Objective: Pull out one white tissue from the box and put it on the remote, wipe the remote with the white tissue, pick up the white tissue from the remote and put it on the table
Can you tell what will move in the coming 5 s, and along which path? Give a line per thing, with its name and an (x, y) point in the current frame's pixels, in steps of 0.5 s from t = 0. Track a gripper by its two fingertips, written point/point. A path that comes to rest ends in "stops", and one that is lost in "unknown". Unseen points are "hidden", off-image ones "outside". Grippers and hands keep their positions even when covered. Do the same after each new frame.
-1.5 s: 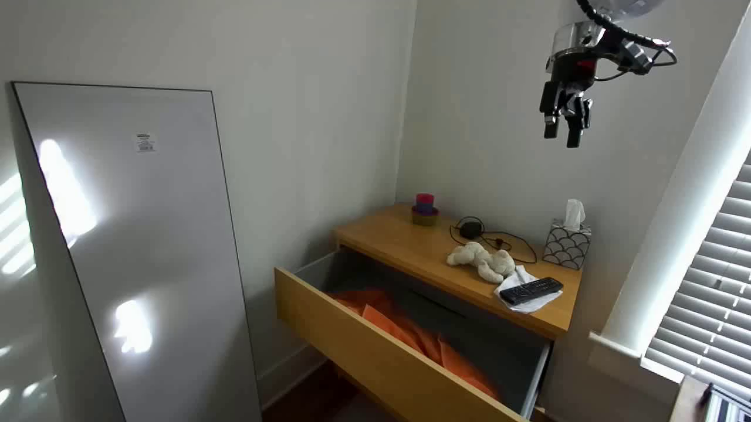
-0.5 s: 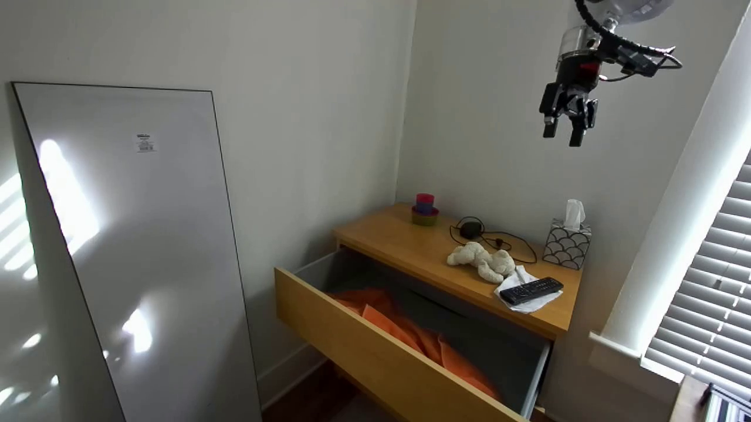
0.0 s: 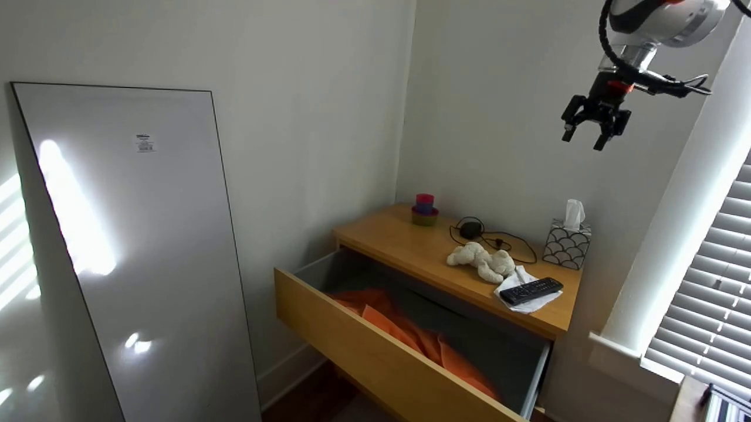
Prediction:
white tissue: (574, 216) (574, 216) (574, 216) (574, 216) (574, 216) (574, 216) (574, 216) (573, 215) (568, 208) (565, 196) (558, 197)
gripper: (597, 150)/(567, 142) (586, 166)/(554, 159) (583, 168)/(551, 162) (587, 175)/(556, 170) (592, 189)/(561, 186) (592, 202)/(564, 200) (580, 208)/(570, 208) (571, 207)/(571, 207) (566, 192)/(566, 192) (570, 171)/(569, 171) (564, 175)/(563, 175)

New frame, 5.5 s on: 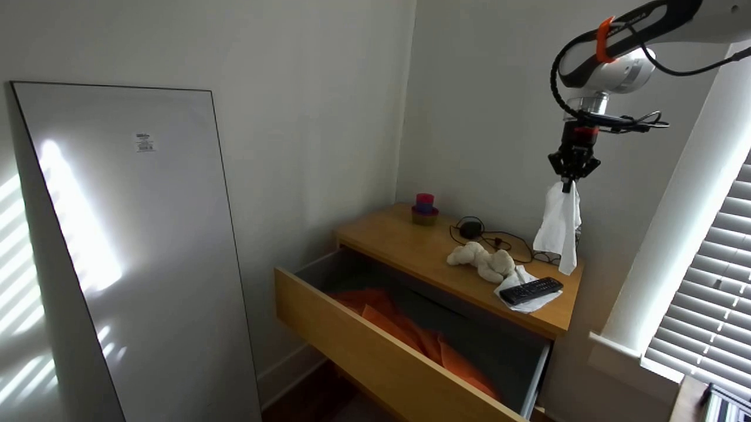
white tissue: (559, 225) (559, 238) (558, 247) (540, 250) (519, 257) (527, 265) (532, 270) (535, 274) stops
gripper: (568, 194)/(568, 193) (568, 209)/(568, 209) (566, 214)/(566, 214) (545, 218)/(544, 218) (526, 230)/(526, 230) (548, 242)/(548, 242) (556, 250)/(556, 250) (562, 263)/(562, 263) (563, 271)/(558, 272) (567, 255)/(547, 260) (553, 248)/(529, 252)

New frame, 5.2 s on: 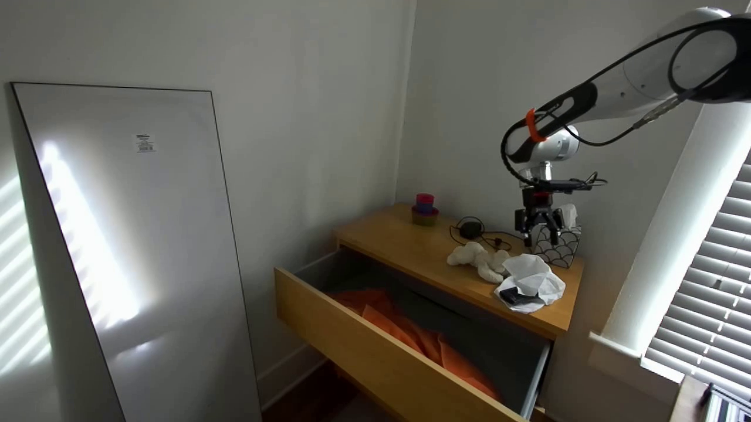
gripper: (554, 245)/(531, 247) (553, 247)/(530, 249) (555, 263)/(534, 265) (545, 273)/(537, 274) (537, 280)/(536, 280) (532, 286)/(532, 286) (525, 287)/(525, 287) (528, 287)/(527, 287) (537, 286)/(537, 286) (546, 281)/(546, 281) (544, 274)/(544, 274)

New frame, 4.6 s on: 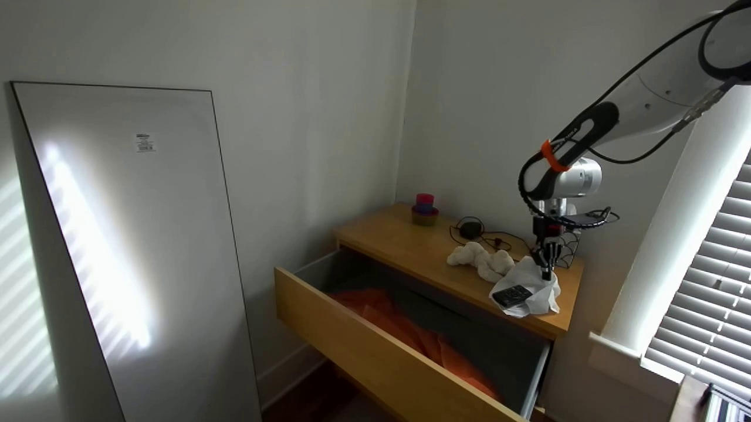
white tissue: (532, 287) (532, 285) (532, 285) (537, 285) (540, 286) (534, 287) (529, 286) (526, 286) (523, 286) (517, 288) (512, 292)
gripper: (547, 279)/(547, 279) (542, 276)/(542, 276) (537, 283)/(537, 283) (544, 279)/(544, 279) (548, 277)/(548, 277) (536, 280)/(536, 280) (529, 282)/(529, 282) (528, 280)/(528, 280) (522, 281)/(522, 281) (511, 284)/(510, 284) (504, 292)/(504, 292)

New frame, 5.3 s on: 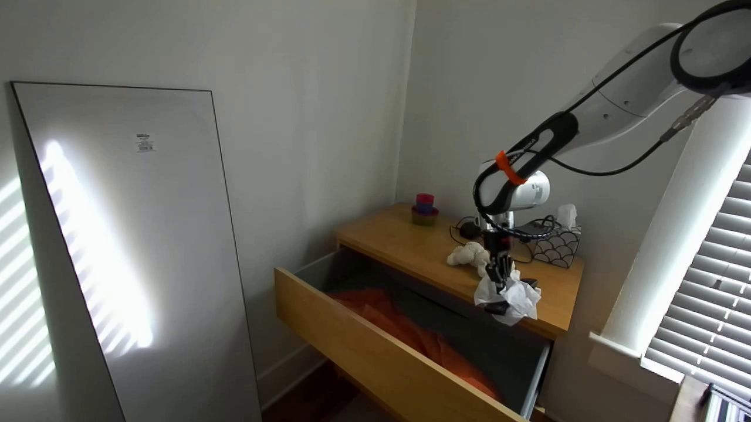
white tissue: (509, 294) (512, 294) (515, 294) (522, 293) (530, 291) (529, 294) (526, 298) (525, 300) (528, 297) (531, 290) (536, 278)
gripper: (502, 294)/(502, 294) (501, 295)/(501, 295) (509, 293)/(509, 293) (525, 288)/(525, 288) (534, 283)/(534, 283) (532, 284)/(532, 284) (525, 289)/(525, 289) (526, 291)/(526, 291) (532, 289)/(532, 289) (540, 283)/(539, 283) (545, 277)/(545, 277)

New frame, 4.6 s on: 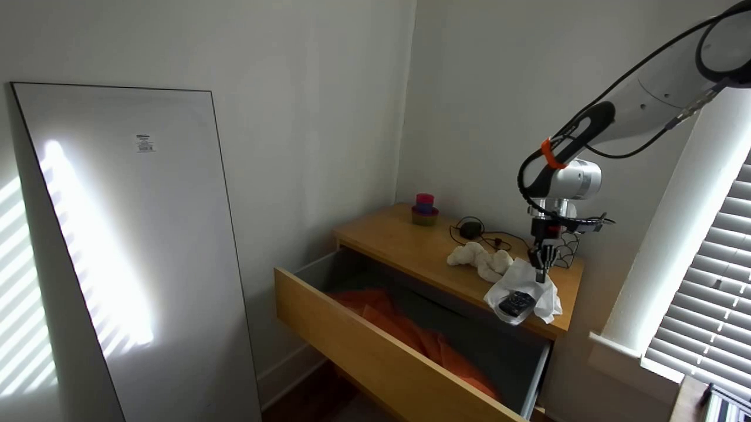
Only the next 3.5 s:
white tissue: (532, 288) (537, 275) (543, 249) (542, 220) (532, 222) (520, 227) (509, 238) (503, 247)
gripper: (541, 282)/(541, 282) (546, 276)/(546, 276) (543, 242)/(542, 243) (552, 206)/(551, 206) (540, 204)/(540, 204) (526, 218)/(526, 218) (521, 220)/(514, 226) (528, 216)/(521, 227)

